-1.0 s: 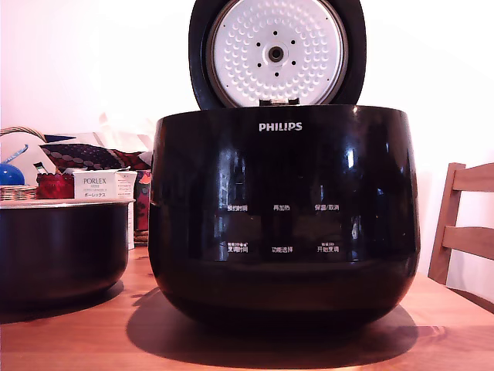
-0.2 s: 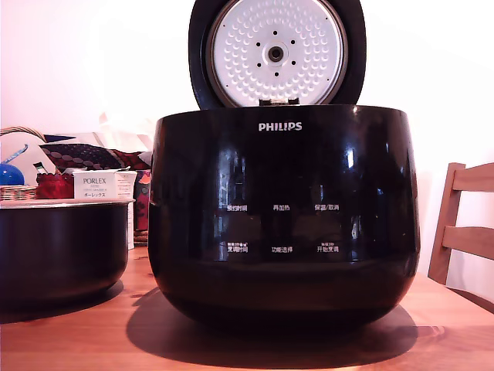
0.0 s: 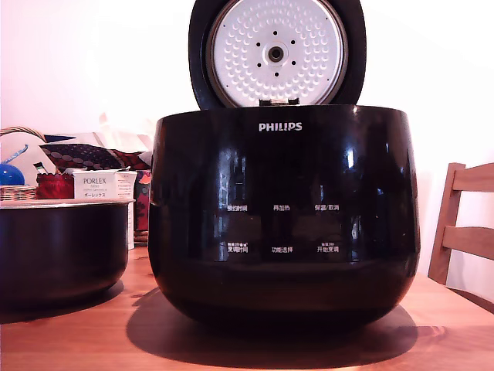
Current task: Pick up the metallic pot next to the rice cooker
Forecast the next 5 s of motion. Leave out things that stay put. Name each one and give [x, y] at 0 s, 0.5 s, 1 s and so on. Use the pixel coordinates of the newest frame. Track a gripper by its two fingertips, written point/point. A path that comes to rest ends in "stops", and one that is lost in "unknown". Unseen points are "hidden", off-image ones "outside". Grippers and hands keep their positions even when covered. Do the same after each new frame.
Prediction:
dark metallic pot: [46, 255] [46, 255] [46, 255] [46, 255] [46, 255] [46, 255] [46, 255] [46, 255] [46, 255] [42, 252] [31, 225]
black robot gripper: outside outside outside [7, 184]/[0, 184] [22, 210]/[0, 212] [25, 241]/[1, 253] [25, 253]/[7, 266] [27, 242]/[10, 250] [19, 238]/[7, 244] [12, 234]/[4, 239] [5, 203]/[1, 207]

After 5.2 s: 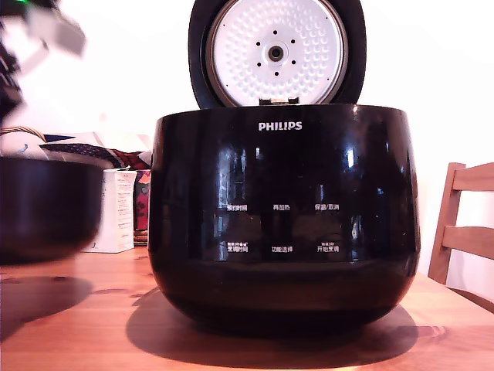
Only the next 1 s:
dark metallic pot: [26, 209] [12, 148] [37, 77]

